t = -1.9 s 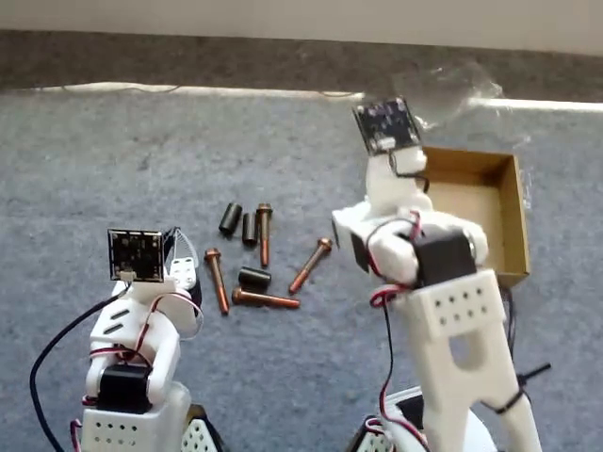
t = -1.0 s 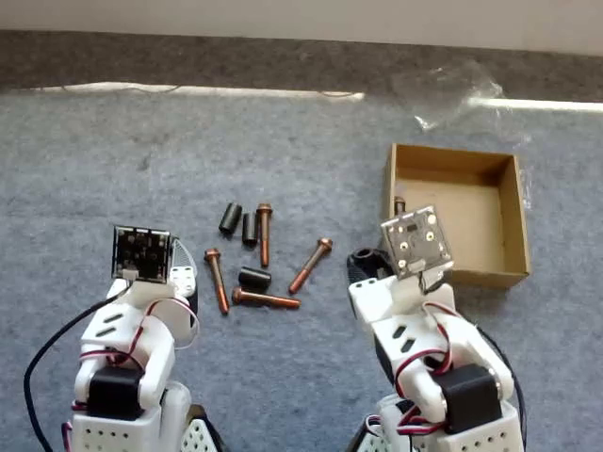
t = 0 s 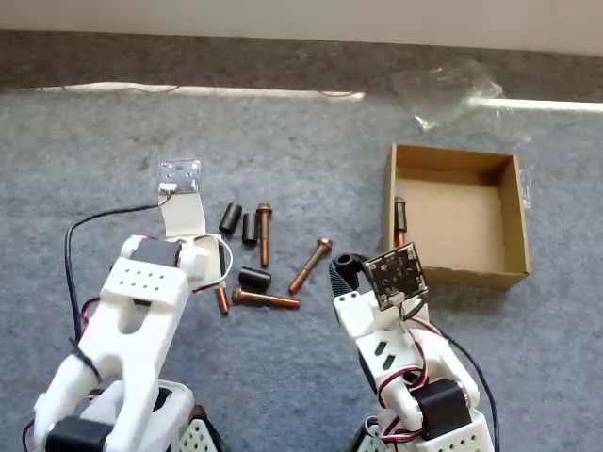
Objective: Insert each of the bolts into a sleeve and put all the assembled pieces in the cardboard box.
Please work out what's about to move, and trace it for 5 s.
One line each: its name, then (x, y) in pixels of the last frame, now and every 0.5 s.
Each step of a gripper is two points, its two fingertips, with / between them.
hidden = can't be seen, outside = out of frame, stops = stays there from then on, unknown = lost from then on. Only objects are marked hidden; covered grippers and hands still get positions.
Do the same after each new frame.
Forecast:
copper bolt: (217, 281) (217, 281) (217, 281) (217, 281) (217, 281) (217, 281) (214, 277) (206, 266) (196, 250) (186, 231) (183, 202)
black sleeve: (347, 266) (347, 266) (347, 266) (347, 266) (347, 266) (347, 266) (346, 267) (331, 270) (309, 261) (281, 257) (273, 256)
left gripper: (190, 267)/(204, 266) (197, 266)/(219, 262) (202, 266)/(229, 260) (202, 267)/(231, 261) (203, 269)/(231, 263) (205, 269)/(230, 264) (205, 263)/(224, 261) (202, 247)/(217, 249) (193, 228)/(208, 230) (183, 204)/(198, 206) (179, 169)/(196, 170)
right gripper: (333, 266)/(356, 256) (333, 266)/(356, 256) (333, 266)/(356, 256) (333, 266)/(356, 256) (333, 266)/(356, 256) (333, 266)/(356, 256) (331, 266)/(355, 257) (316, 269)/(339, 259) (294, 260)/(316, 248) (266, 256)/(288, 244) (258, 254)/(280, 241)

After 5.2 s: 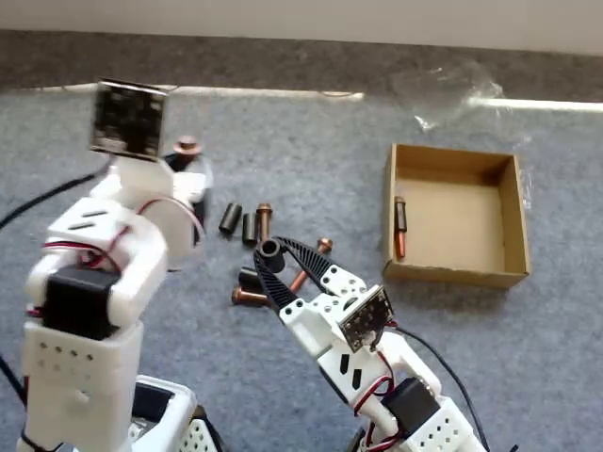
copper bolt: (183, 190) (235, 175) (268, 198) (282, 214) (283, 217) (287, 228) (289, 237) (290, 240) (293, 238) (295, 242) (298, 247)
black sleeve: (272, 255) (272, 256) (293, 242) (293, 242) (293, 242) hidden hidden hidden (295, 244) stops
left gripper: (178, 153)/(196, 155) (229, 145)/(252, 147) (263, 169)/(287, 172) (277, 187)/(301, 191) (277, 190)/(301, 193) (282, 204)/(304, 208) (284, 212)/(306, 218) (285, 216)/(307, 221) (287, 215)/(332, 238) (284, 211)/(339, 241) (268, 202)/(317, 229)
right gripper: (257, 252)/(280, 240) (258, 253)/(281, 242) (281, 241)/(302, 229) (281, 241)/(302, 229) (281, 241)/(302, 229) (282, 242)/(303, 230) (283, 241)/(305, 230) (284, 241)/(306, 230) (284, 239)/(307, 228) (284, 238)/(308, 227) (287, 236)/(311, 226)

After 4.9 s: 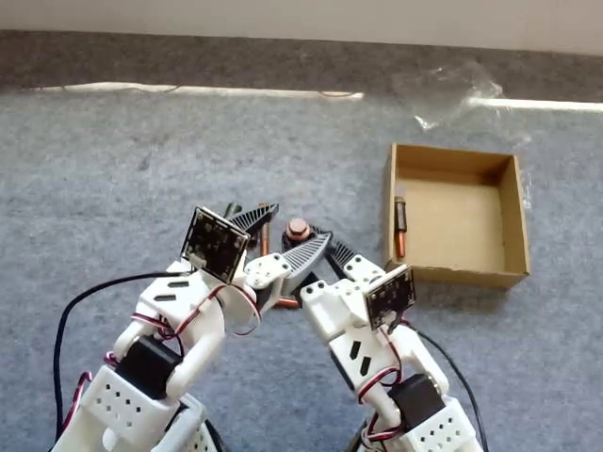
copper bolt: (296, 248) (308, 243) (320, 238) hidden hidden hidden (422, 222) (419, 224) (420, 224) hidden hidden
black sleeve: (296, 242) (308, 238) (320, 234) hidden hidden hidden hidden hidden hidden hidden hidden
left gripper: (278, 205)/(331, 234) (228, 191)/(260, 208) (179, 176)/(189, 181) (164, 185)/(170, 186) (158, 199)/(164, 200) (152, 214)/(158, 214) (151, 217)/(156, 217) (151, 217)/(156, 217) (151, 217)/(156, 217) (151, 217)/(156, 217) (145, 217)/(151, 217)
right gripper: (285, 237)/(309, 227) (296, 233)/(321, 223) (308, 228)/(333, 219) (339, 222)/(363, 216) (375, 216)/(398, 213) (411, 210)/(432, 210) (414, 212)/(432, 212) (409, 215)/(429, 215) (400, 212)/(426, 212) (375, 201)/(398, 197) (337, 213)/(355, 205)

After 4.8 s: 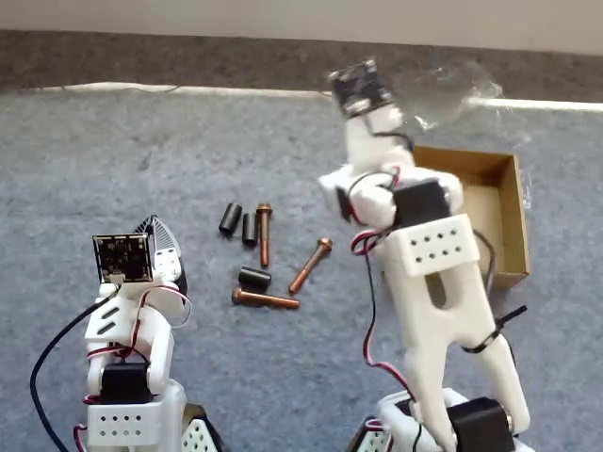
left gripper: (151, 217)/(156, 217) (137, 218)/(143, 218) (120, 221)/(125, 220) (99, 225)/(105, 224) (90, 228)/(96, 226) stops
right gripper: (360, 194)/(381, 188) (303, 242)/(318, 230) (265, 273)/(275, 255) (254, 278)/(265, 256) (248, 282)/(260, 260) (246, 285)/(258, 263) (246, 285)/(258, 262) (244, 288)/(256, 264) (244, 296)/(255, 270) stops

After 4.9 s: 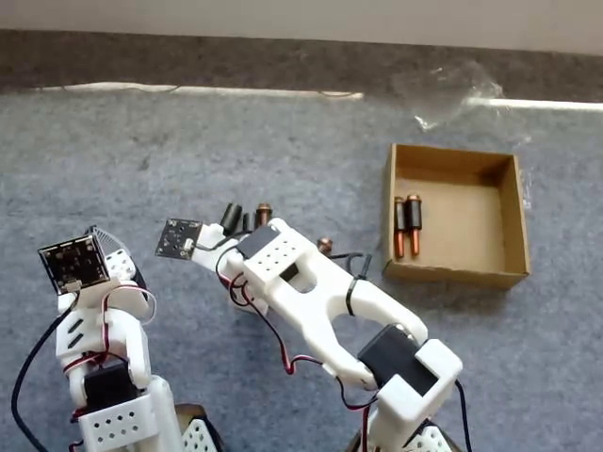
black sleeve: hidden hidden hidden hidden hidden hidden (290, 218) (345, 244) (347, 262) (346, 267) (353, 265)
left gripper: (89, 228)/(95, 226) (89, 228)/(95, 226) (89, 228)/(95, 226) (89, 228)/(95, 226) (89, 228)/(95, 226) (93, 227)/(99, 225) (104, 224)/(109, 223) (168, 234)/(174, 234) (203, 241)/(210, 242) (234, 235)/(242, 237) (266, 231)/(278, 234)
right gripper: (247, 299)/(256, 271) (244, 295)/(254, 269) (245, 295)/(254, 270) (246, 296)/(255, 272) (248, 294)/(255, 273) (261, 261)/(271, 244) (285, 229)/(301, 213) (332, 254)/(354, 240) (333, 270)/(357, 259) (334, 273)/(357, 262) (341, 271)/(364, 261)

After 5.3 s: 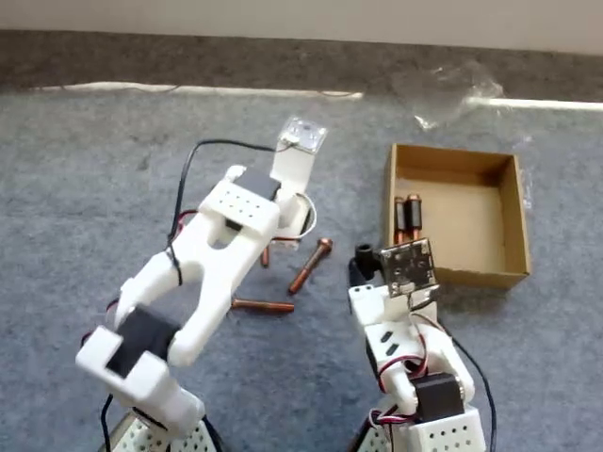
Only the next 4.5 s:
black sleeve: (366, 261) (367, 261) (367, 261) (367, 261) (367, 261) (367, 261) (367, 261) (353, 254) (310, 261) (304, 234)
copper bolt: (265, 234) (265, 234) (265, 234) (265, 234) (267, 234) (272, 234) (271, 234) (255, 222) (235, 216) (235, 213)
left gripper: (273, 226)/(290, 229) (264, 220)/(286, 222) (257, 218)/(281, 219) (257, 219)/(278, 220) (260, 218)/(276, 219) (265, 218)/(280, 219) (265, 218)/(280, 219) (253, 202)/(268, 205) (235, 193)/(250, 198) (231, 189)/(249, 194)
right gripper: (352, 265)/(377, 257) (354, 264)/(378, 257) (354, 264)/(379, 257) (354, 264)/(379, 257) (354, 264)/(379, 257) (354, 264)/(379, 257) (354, 264)/(379, 257) (340, 257)/(364, 250) (298, 265)/(319, 252) (291, 237)/(316, 226)

